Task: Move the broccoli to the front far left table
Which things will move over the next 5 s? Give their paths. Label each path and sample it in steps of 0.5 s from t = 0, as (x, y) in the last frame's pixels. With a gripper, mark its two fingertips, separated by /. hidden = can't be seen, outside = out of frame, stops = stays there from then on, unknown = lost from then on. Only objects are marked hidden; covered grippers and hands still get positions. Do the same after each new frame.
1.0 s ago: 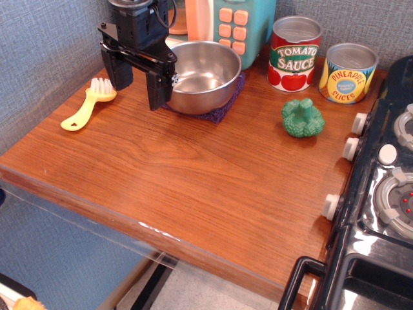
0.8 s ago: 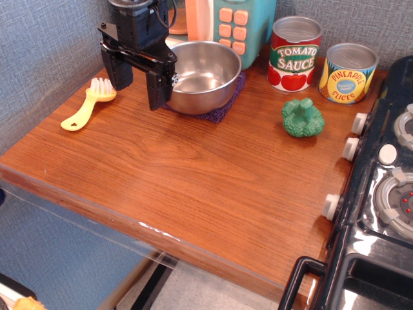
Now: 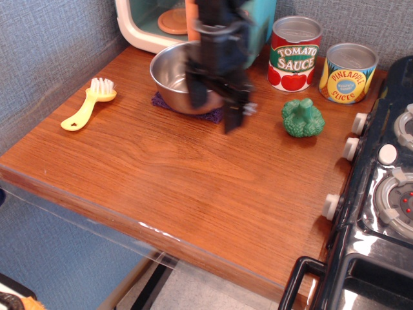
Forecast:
green toy broccoli: (303, 118) (303, 118) (303, 118) (303, 118) (303, 118) (303, 113) (303, 92) (203, 92) (105, 121) (88, 140) (83, 145)
black robot gripper: (198, 107)/(233, 130) (257, 87)/(293, 108) (274, 95)/(309, 116) (280, 99)/(312, 120) (287, 103)/(313, 120) (290, 103)/(307, 112) (286, 81)/(303, 89) (183, 79)/(200, 86) (84, 109)/(99, 118) (71, 129)/(86, 136) (63, 127)/(83, 136)

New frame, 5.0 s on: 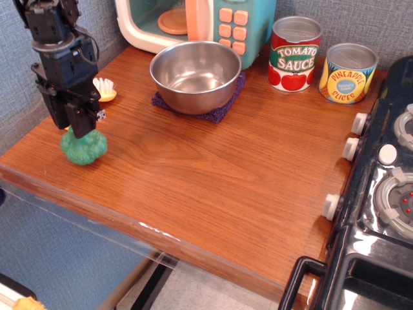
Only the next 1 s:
black robot gripper: (63, 127)/(83, 136) (68, 95)/(97, 112) (74, 74)/(107, 95)

